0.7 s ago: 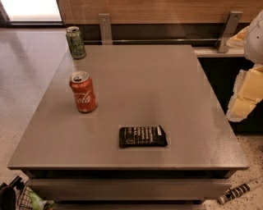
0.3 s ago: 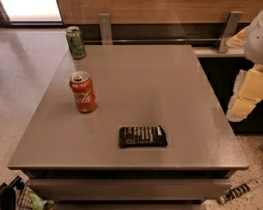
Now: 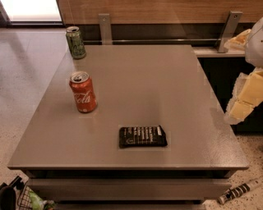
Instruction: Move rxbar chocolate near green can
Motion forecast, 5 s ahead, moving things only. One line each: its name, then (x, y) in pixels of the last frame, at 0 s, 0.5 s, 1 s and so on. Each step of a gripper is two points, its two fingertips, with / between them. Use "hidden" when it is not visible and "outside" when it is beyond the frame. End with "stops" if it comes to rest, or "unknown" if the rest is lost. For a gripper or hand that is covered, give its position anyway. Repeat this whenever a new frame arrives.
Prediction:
white gripper with yellow fingers: (225, 46)/(227, 121) (209, 61)/(210, 130) (196, 73)/(196, 137) (188, 82)/(188, 144) (180, 87)/(181, 147) (173, 91)/(175, 150) (166, 96)/(169, 153) (159, 102)/(163, 156) (152, 108)/(157, 160) (145, 116)/(149, 156) (143, 123)/(145, 148)

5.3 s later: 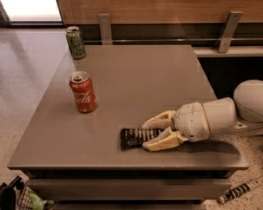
black chocolate RXBAR: (144, 138) (146, 134) (149, 112) (150, 84) (144, 61) (133, 48) (125, 41) (117, 38) (106, 39) (98, 50) (95, 54)
white gripper with yellow fingers: (143, 126)/(144, 145) (145, 122)/(145, 140) (149, 101)/(149, 118) (152, 75)/(151, 88) (148, 52)/(145, 63) (139, 40)/(133, 49) (131, 33)/(124, 42) (123, 31)/(115, 40) (111, 31)/(103, 40) (104, 43)/(96, 52) (100, 47)/(93, 57)

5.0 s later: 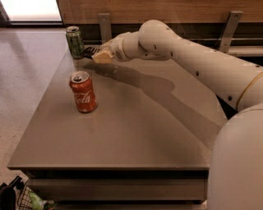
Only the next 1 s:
black chocolate RXBAR: (95, 54) (96, 57) (101, 66)
white gripper with yellow fingers: (100, 47)/(93, 57) (101, 46)/(92, 57) (104, 42)/(90, 58)

